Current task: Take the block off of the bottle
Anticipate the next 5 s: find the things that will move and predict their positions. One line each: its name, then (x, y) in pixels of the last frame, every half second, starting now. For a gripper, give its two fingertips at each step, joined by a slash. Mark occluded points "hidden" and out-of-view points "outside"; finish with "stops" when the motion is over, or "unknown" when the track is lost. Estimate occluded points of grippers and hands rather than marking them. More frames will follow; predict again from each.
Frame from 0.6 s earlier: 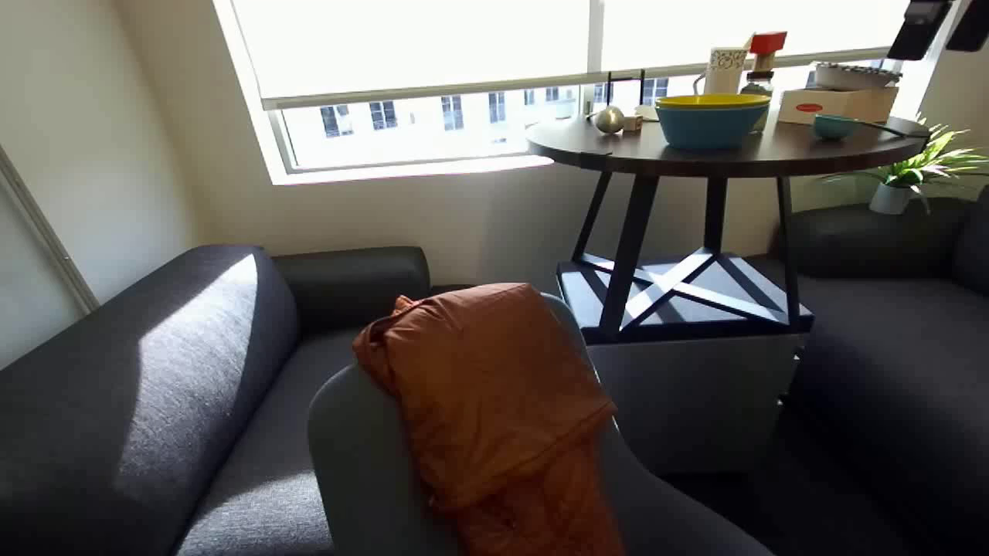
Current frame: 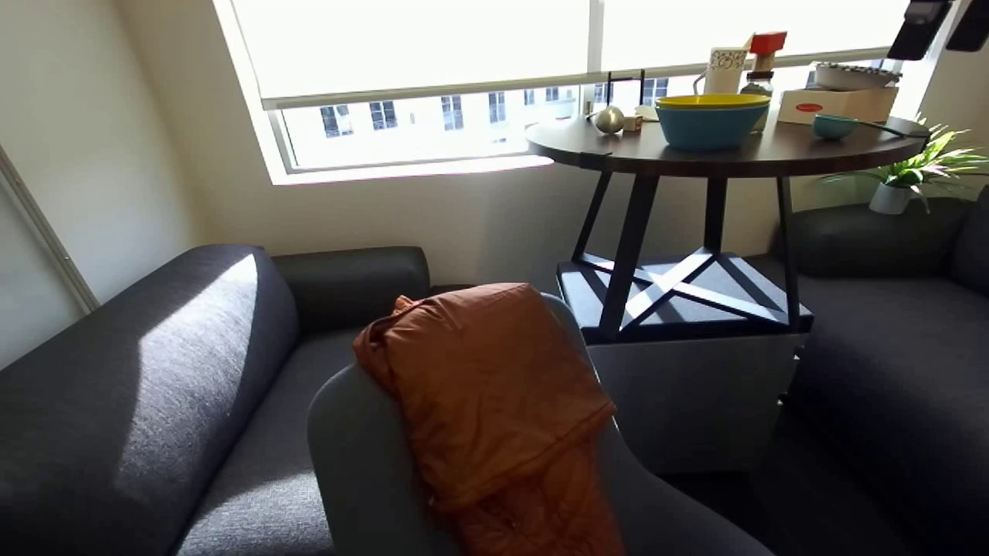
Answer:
gripper: (958, 48)/(903, 57) (923, 6)/(852, 2) outside outside outside outside outside outside (806, 18)/(747, 20) (799, 34)/(743, 34) (793, 38)/(741, 37)

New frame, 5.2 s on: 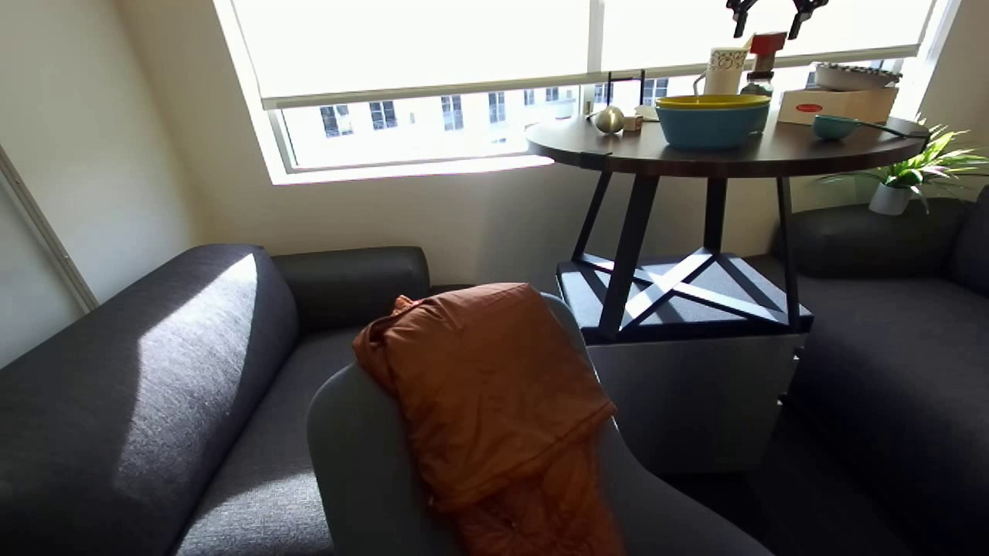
red block: (768, 43) (768, 43) (768, 43) (777, 33) (811, 26) (826, 28) (821, 38) (813, 61) (805, 84) (800, 105) (802, 116)
gripper: (790, 39)/(740, 38) (788, 47)/(742, 46) (782, 49)/(752, 50) (789, 38)/(770, 39) (822, 29)/(802, 32) (851, 39)/(829, 39) (832, 42)/(811, 42) (824, 61)/(805, 60) (811, 88)/(793, 88) (806, 113)/(788, 113) (820, 115)/(789, 115)

